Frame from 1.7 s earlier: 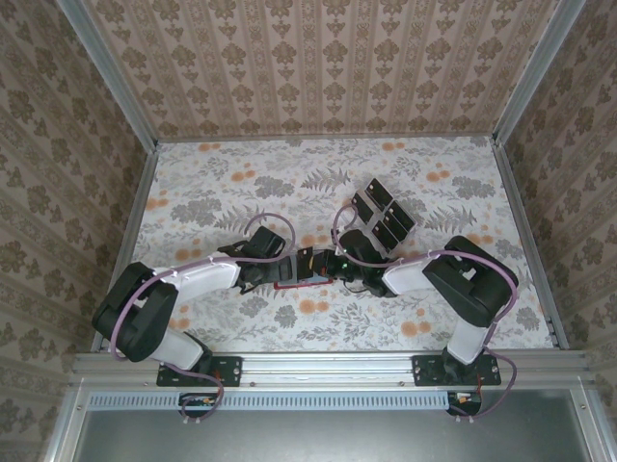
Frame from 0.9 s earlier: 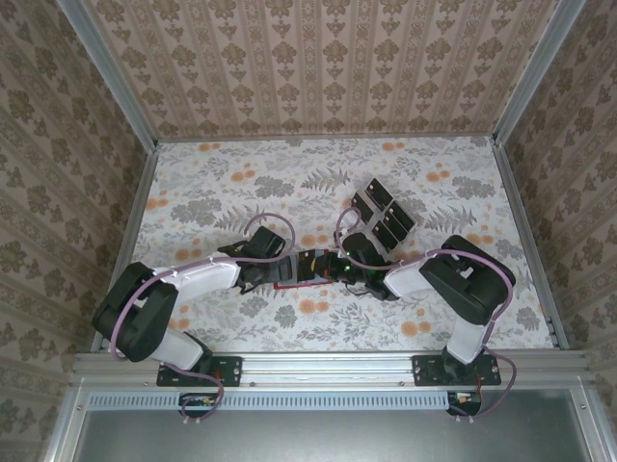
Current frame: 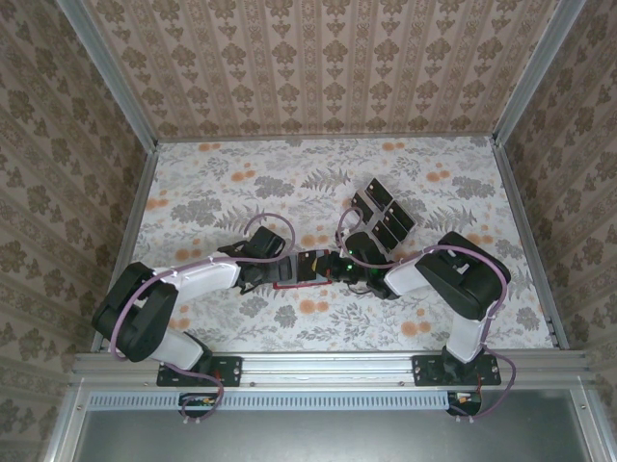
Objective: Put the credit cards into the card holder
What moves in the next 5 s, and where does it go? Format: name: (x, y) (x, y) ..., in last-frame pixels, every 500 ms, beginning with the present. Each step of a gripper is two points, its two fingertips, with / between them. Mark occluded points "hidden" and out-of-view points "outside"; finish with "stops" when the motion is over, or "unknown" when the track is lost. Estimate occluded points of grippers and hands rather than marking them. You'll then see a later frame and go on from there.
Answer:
black credit card: (308, 266) (308, 266) (306, 265) (305, 265) (305, 267) (297, 268) (293, 268) (291, 269) (288, 269) (285, 269) (282, 269)
robot's left gripper: (249, 273)/(282, 270) (249, 273)/(282, 270) (249, 273)/(282, 270) (249, 273)/(282, 270) (249, 273)/(282, 270) (249, 273)/(282, 270) (243, 274)/(276, 270) (228, 275)/(261, 268) (229, 278)/(262, 272) stops
robot's right gripper: (314, 265)/(315, 266) (315, 266)/(315, 266) (312, 265)/(313, 265) (311, 267)/(312, 267) (311, 268)/(311, 268) (304, 269)/(305, 269) (297, 268)/(301, 269) (298, 267)/(310, 268) (305, 262)/(308, 262) (300, 268)/(302, 268) (292, 270)/(293, 270)

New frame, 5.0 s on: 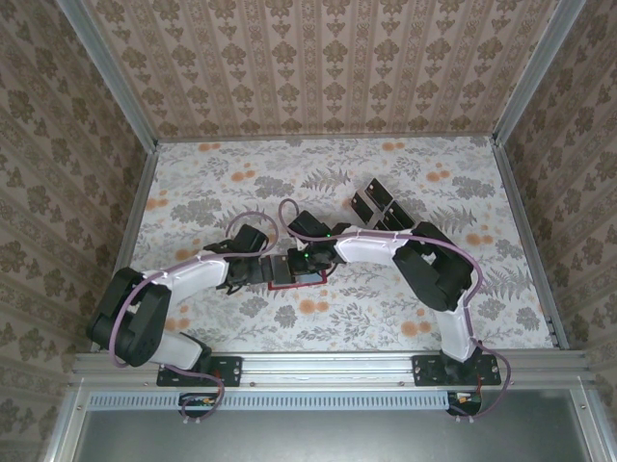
robot's left gripper: (230, 278)/(263, 273) (230, 278)/(263, 273) (224, 274)/(257, 266) (225, 279)/(258, 272) (225, 278)/(258, 272) (231, 271)/(265, 267) (246, 273)/(279, 272) (257, 277)/(290, 277) (263, 273)/(295, 274) stops
robot's right gripper: (293, 270)/(294, 270) (290, 270)/(293, 270) (296, 267)/(299, 267) (292, 270)/(294, 269) (292, 262)/(301, 261) (300, 256)/(311, 253) (294, 260)/(305, 259) (290, 260)/(301, 260) (290, 260)/(301, 260) (293, 259)/(305, 258) (300, 259)/(313, 261)

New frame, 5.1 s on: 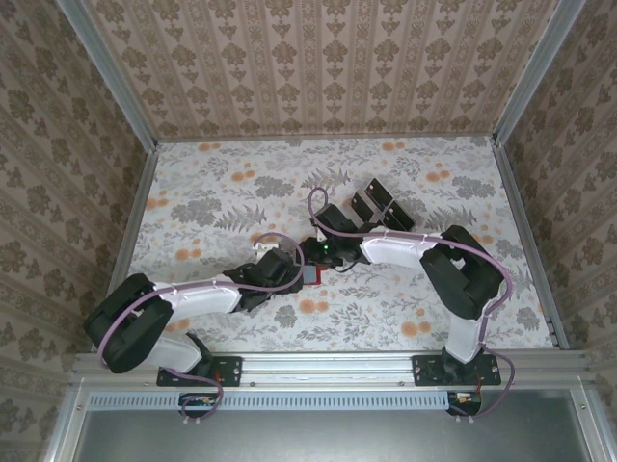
robot's left gripper: (261, 275)/(294, 274) (261, 275)/(294, 274) (261, 275)/(294, 273) (261, 276)/(293, 274) (264, 270)/(296, 269) (265, 275)/(297, 275) (263, 275)/(296, 273) (263, 275)/(295, 272) (263, 275)/(295, 272) (254, 272)/(286, 268) (233, 271)/(266, 264)
robot's right gripper: (299, 258)/(312, 260) (301, 260)/(315, 262) (299, 260)/(313, 262) (291, 260)/(305, 262) (290, 260)/(304, 262) (290, 260)/(304, 262) (292, 256)/(306, 259) (296, 260)/(310, 262) (292, 259)/(305, 261) (288, 257)/(302, 261) (269, 253)/(282, 256)

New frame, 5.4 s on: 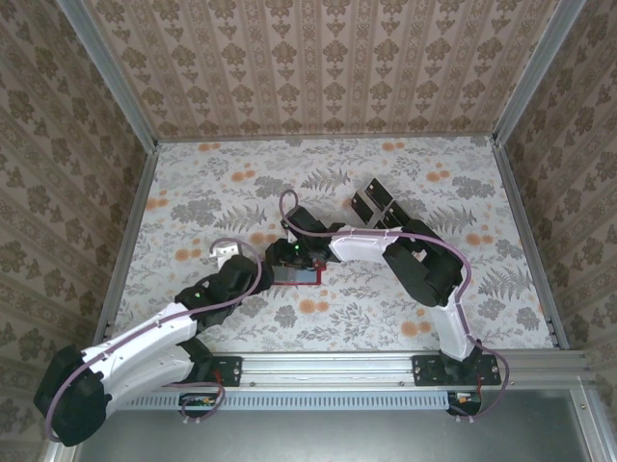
black credit card: (385, 236) hidden (385, 236) (385, 236) (385, 236) (385, 236) (384, 236) (383, 236) (381, 235) (373, 235) (346, 243)
robot's left gripper: (231, 275)/(263, 267) (230, 281)/(262, 272) (240, 269)/(271, 262) stops
robot's right gripper: (268, 262)/(282, 264) (274, 251)/(288, 252) (351, 219)/(365, 216) (379, 228)/(389, 223) (382, 234)/(391, 230) (382, 231)/(392, 226) (383, 235)/(393, 231) (383, 236)/(392, 232) (383, 235)/(390, 232) (383, 234)/(387, 233) (379, 233)/(380, 233)

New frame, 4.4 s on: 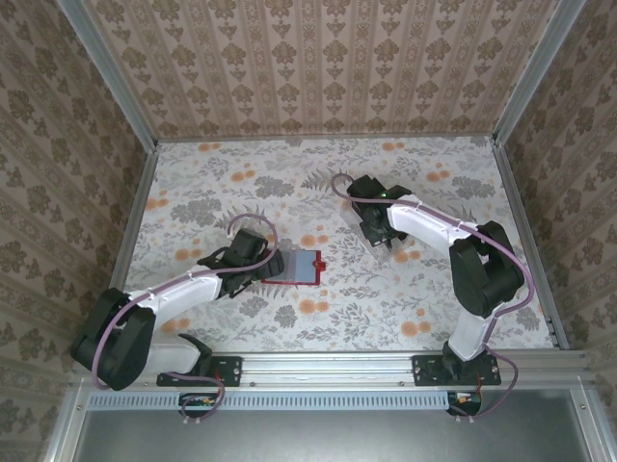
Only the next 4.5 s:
black credit card: (379, 234) (352, 242) (324, 250) (297, 258) (301, 258) stops
robot's left gripper: (243, 267)/(275, 260) (243, 267)/(275, 260) (239, 268)/(272, 262) (226, 267)/(259, 259) (226, 267)/(259, 258) (231, 267)/(264, 260) (254, 260)/(286, 258) (252, 265)/(284, 263) (245, 270)/(277, 266) (243, 272)/(275, 267)
robot's right gripper: (384, 234)/(387, 232) (380, 235)/(380, 234) (353, 221)/(354, 221) (299, 255)/(300, 255) (298, 259)/(299, 259) (312, 257)/(313, 257) stops

